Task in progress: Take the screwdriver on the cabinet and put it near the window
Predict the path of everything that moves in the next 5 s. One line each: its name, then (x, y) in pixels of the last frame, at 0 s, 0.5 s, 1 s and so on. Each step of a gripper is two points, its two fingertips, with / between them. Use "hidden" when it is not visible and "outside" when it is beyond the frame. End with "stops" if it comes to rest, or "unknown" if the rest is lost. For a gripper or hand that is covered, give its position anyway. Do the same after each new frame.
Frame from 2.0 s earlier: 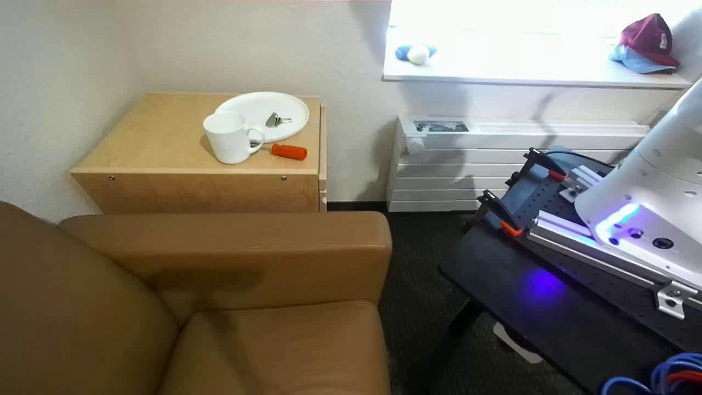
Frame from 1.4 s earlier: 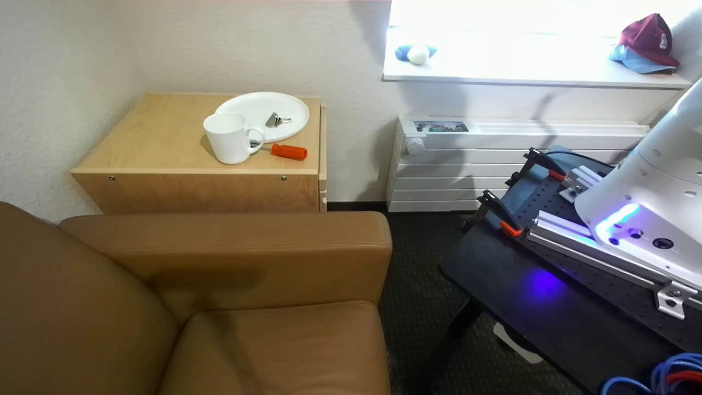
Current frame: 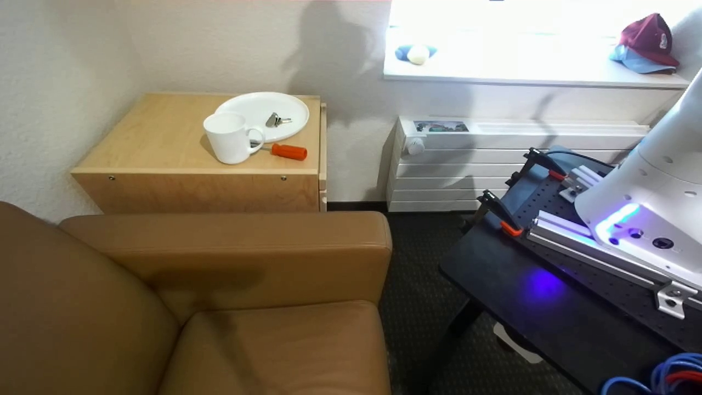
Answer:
gripper: outside (449, 39)/(437, 55) (422, 63)/(408, 82) (396, 78)/(384, 100) (358, 97)/(346, 122) (358, 103)/(345, 127) (329, 123)/(312, 143) (314, 128)/(296, 149) (310, 135)/(292, 157) (305, 142)/(288, 164) (293, 151)/(284, 163)

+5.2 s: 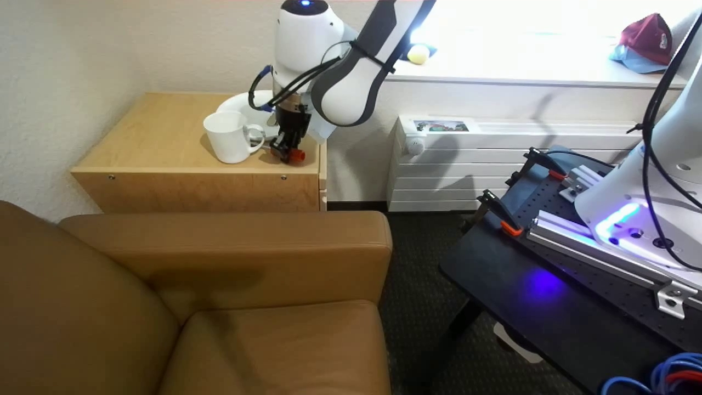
screwdriver with orange handle: (278, 151) (288, 151) (320, 153) (368, 126) (427, 113) (488, 102) (511, 84) (503, 63) (496, 45) (481, 59) (474, 52)
gripper: (291, 153)/(285, 161) (303, 155)/(297, 162) (334, 154)/(330, 160) (375, 130)/(371, 136) (436, 116)/(429, 118) (501, 117)/(492, 115) (523, 94)/(513, 90) (494, 73)/(484, 69) (494, 50)/(485, 46) (482, 64)/(474, 60) (471, 60)/(464, 55)

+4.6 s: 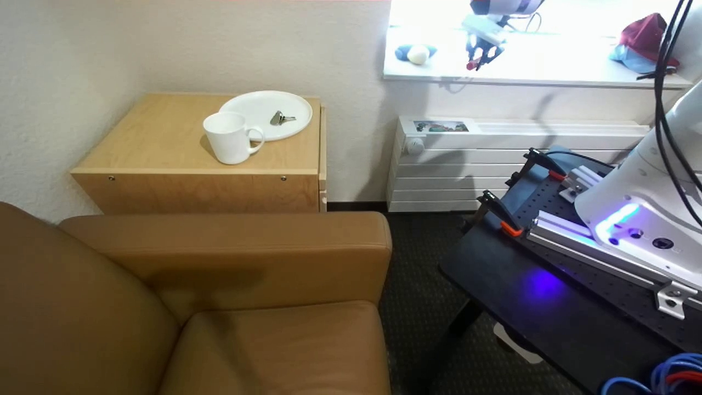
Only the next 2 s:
screwdriver with orange handle: (477, 63) (473, 49) (468, 55) (462, 63) (462, 63)
gripper: (478, 67)/(470, 63) (470, 56)/(464, 51) (461, 65)/(456, 61) (457, 68)/(452, 63) (461, 71)/(449, 61)

